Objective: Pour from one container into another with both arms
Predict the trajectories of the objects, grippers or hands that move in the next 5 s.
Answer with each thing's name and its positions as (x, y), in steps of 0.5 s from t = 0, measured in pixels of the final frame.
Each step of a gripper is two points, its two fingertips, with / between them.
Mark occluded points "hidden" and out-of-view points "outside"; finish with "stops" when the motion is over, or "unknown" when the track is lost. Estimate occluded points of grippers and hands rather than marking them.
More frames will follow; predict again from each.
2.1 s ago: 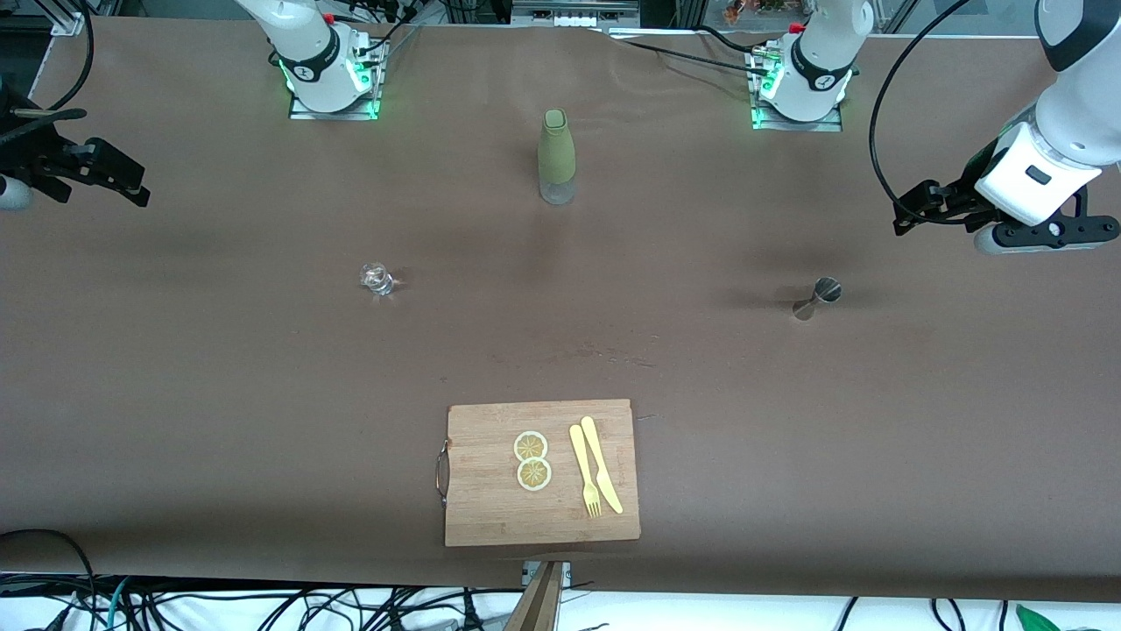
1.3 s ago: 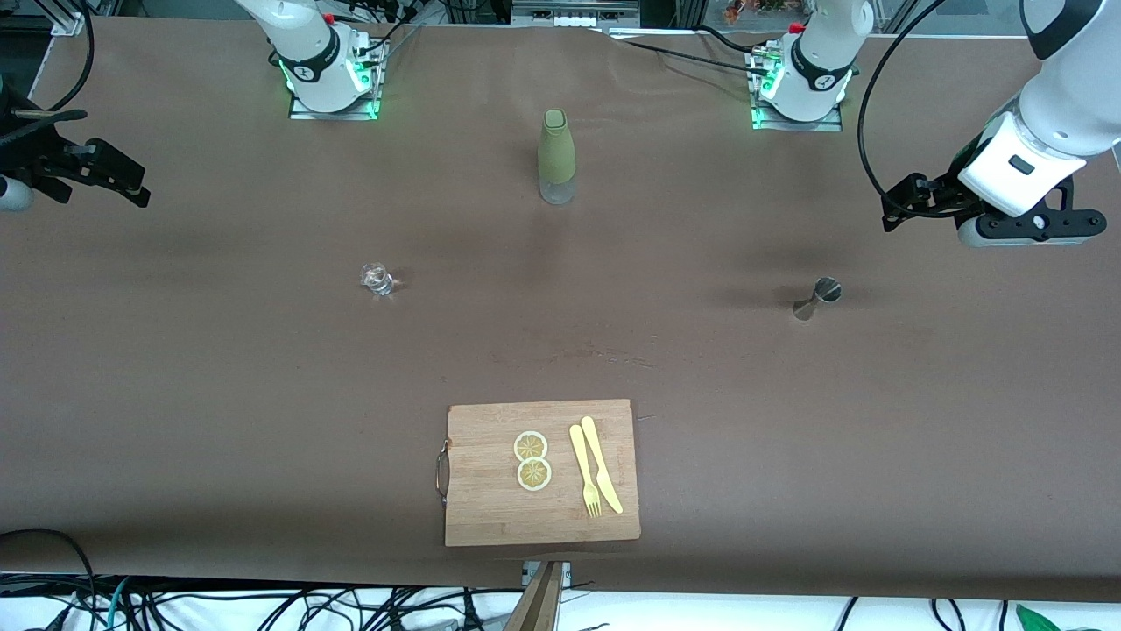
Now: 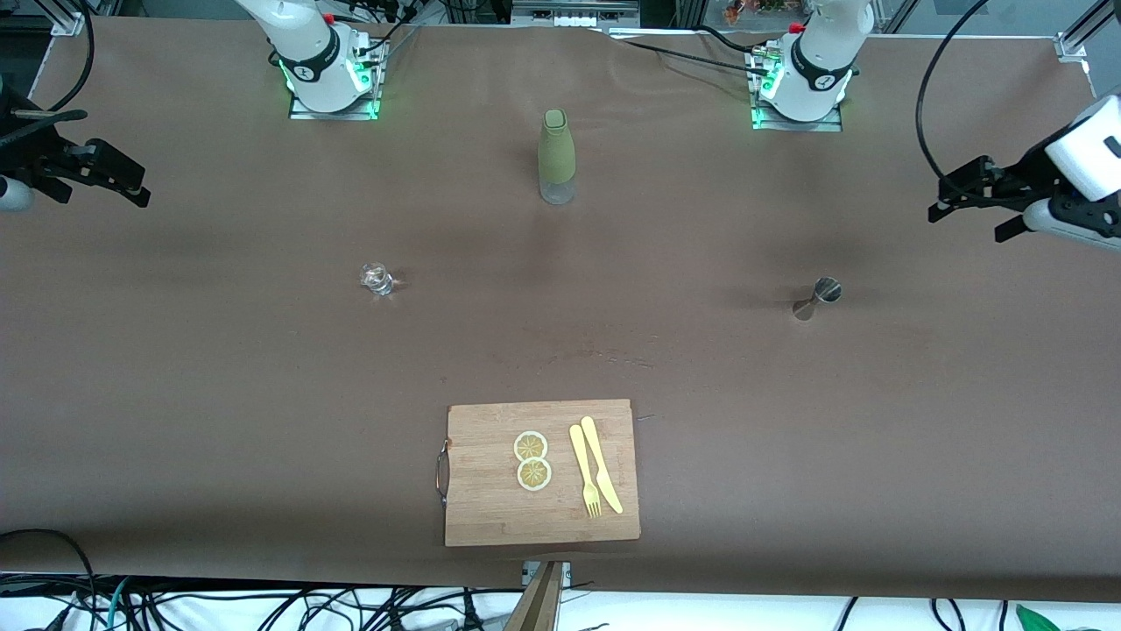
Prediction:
robot's left gripper: (932, 216)/(993, 234) (958, 213)/(1015, 245) (978, 234)/(1021, 276) (960, 246)/(989, 295) (919, 256)/(933, 306) (888, 266)/(895, 315) (860, 276)/(868, 322) (827, 284)/(835, 328) (800, 286)/(806, 329) (784, 295)/(787, 321) (784, 307)/(784, 311)
robot's right gripper: (70, 197)/(142, 201) (70, 197)/(142, 201) (80, 203)/(152, 207) (145, 242)/(205, 238) (178, 266)/(217, 230) (216, 291)/(229, 244) (270, 311)/(267, 263) (306, 317)/(303, 268) (332, 303)/(332, 257) (360, 300)/(358, 257) (379, 300)/(377, 258)

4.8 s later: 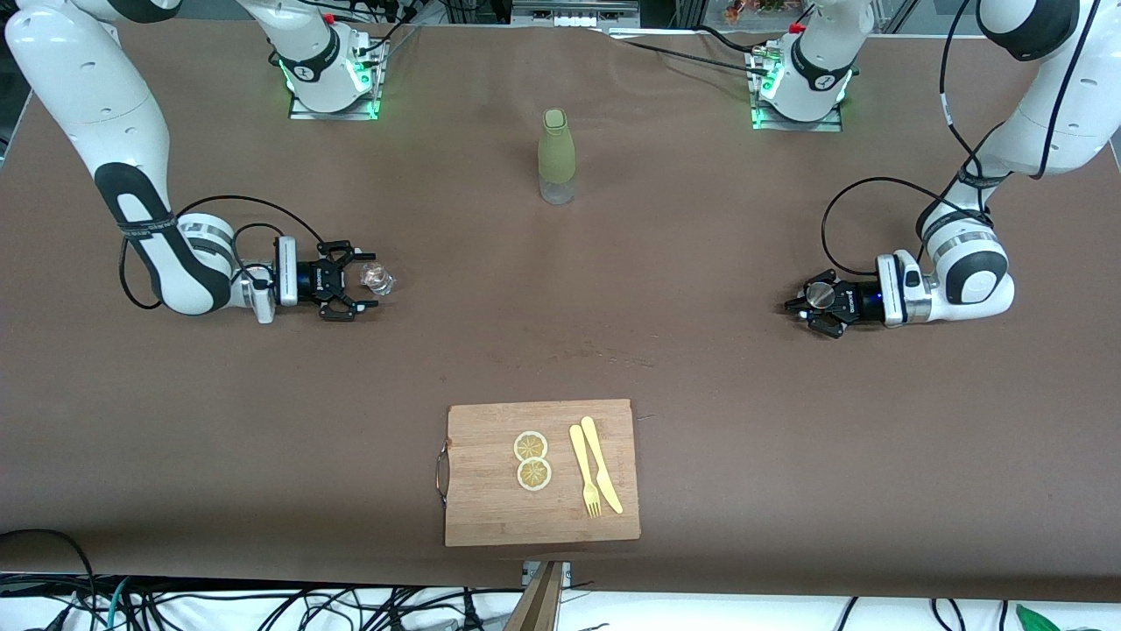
small clear glass cup: (377, 279) (377, 279) (377, 280) (384, 297) (411, 322) (449, 328) (497, 324) (534, 321) (546, 322) (554, 322) (570, 326)
metal jigger: (815, 300) (783, 307) (752, 315) (710, 320) (681, 319) (642, 319) (612, 322) (589, 324) (579, 326) stops
robot's left gripper: (783, 305)/(784, 312) (778, 307)/(778, 311) (727, 319)/(728, 324) (676, 328)/(677, 333) (650, 323)/(650, 327) (613, 322)/(613, 327) (584, 327)/(584, 332) (565, 332)/(565, 336) (557, 333)/(557, 338) stops
robot's right gripper: (376, 300)/(374, 258) (380, 300)/(377, 259) (385, 291)/(383, 269) (392, 306)/(390, 283) (422, 336)/(418, 310) (456, 340)/(454, 313) (504, 339)/(507, 311) (533, 331)/(539, 303) (536, 337)/(543, 310) (542, 333)/(549, 307) (553, 331)/(561, 305)

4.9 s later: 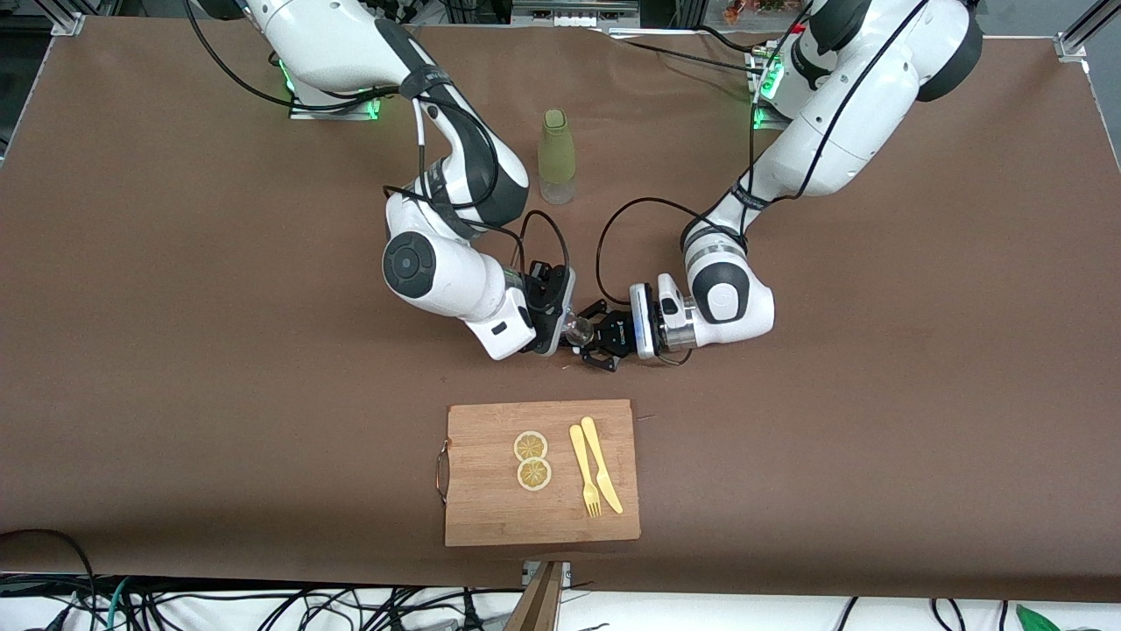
small clear glass cup: (569, 326) (572, 326) (575, 326) (575, 327) (569, 331) (511, 343) (431, 336) (385, 322) (346, 308) (307, 293) (292, 305)
metal jigger: (580, 333) (579, 334) (578, 335) (578, 335) (577, 335) (576, 335) (607, 360) (681, 360) (761, 354) (840, 348) (853, 337)
robot's left gripper: (558, 342)/(559, 346) (555, 342)/(555, 347) (555, 343)/(555, 347) (555, 344)/(555, 348) (555, 344)/(555, 348) (555, 344)/(555, 349) (579, 369)/(580, 373) (656, 393)/(657, 398) (748, 375)/(749, 380) (812, 351)/(813, 355) (817, 340)/(817, 345)
robot's right gripper: (552, 331)/(559, 305) (553, 331)/(561, 305) (554, 331)/(562, 305) (554, 333)/(562, 308) (550, 339)/(559, 314) (515, 357)/(524, 330) (439, 350)/(441, 322) (376, 320)/(374, 293) (330, 295)/(328, 270) (311, 299)/(309, 275) (300, 318)/(300, 295)

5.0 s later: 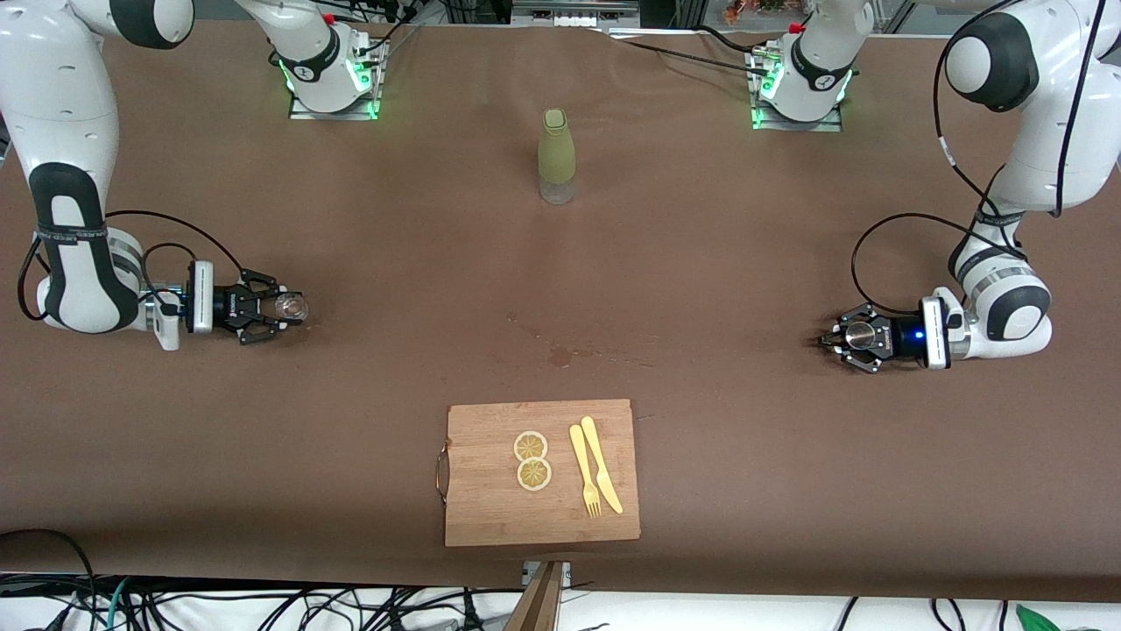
robot's left gripper: (817, 340)/(818, 344) (817, 337)/(817, 341) (817, 329)/(818, 346) (821, 316)/(825, 358) (841, 306)/(844, 352) (879, 297)/(882, 345) (945, 285)/(953, 337) (978, 273)/(996, 323) (962, 265)/(999, 303) (935, 265)/(980, 290) (885, 244)/(946, 243)
robot's right gripper: (300, 319)/(300, 296) (300, 324)/(299, 295) (275, 329)/(274, 285) (233, 323)/(233, 276) (177, 316)/(191, 264) (188, 304)/(221, 255) (218, 272)/(267, 233) (203, 234)/(269, 219) (134, 206)/(206, 202) (73, 195)/(147, 198) (66, 197)/(141, 200)

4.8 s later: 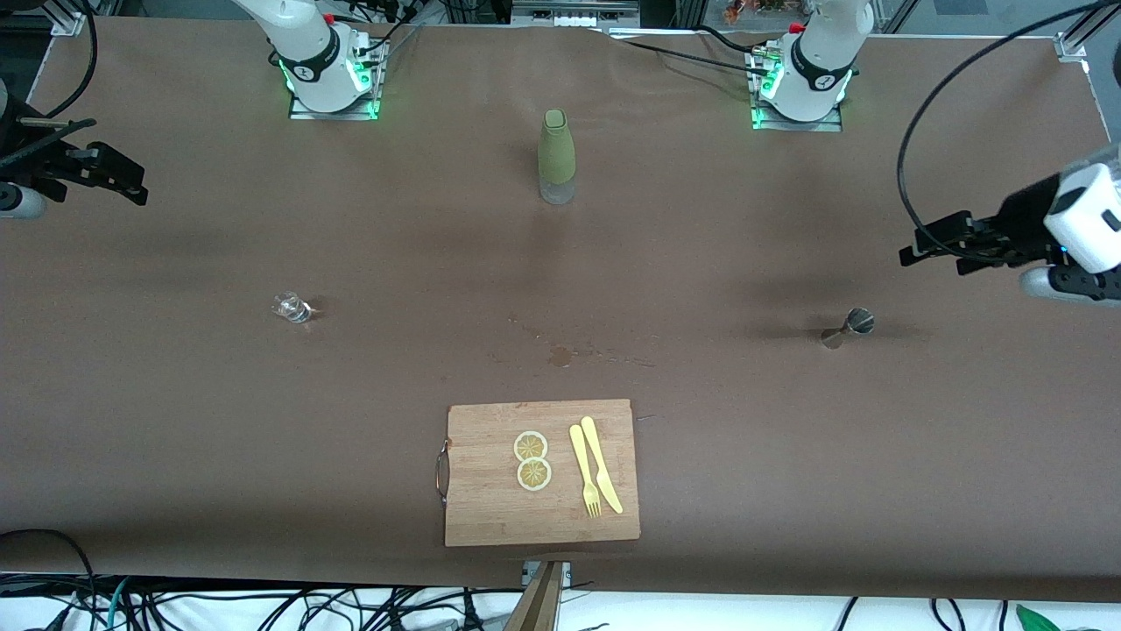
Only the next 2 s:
robot's left gripper: (903, 258)/(956, 266) (907, 209)/(974, 210) (942, 172)/(1016, 174) (944, 168)/(1017, 171) (959, 170)/(1032, 173)

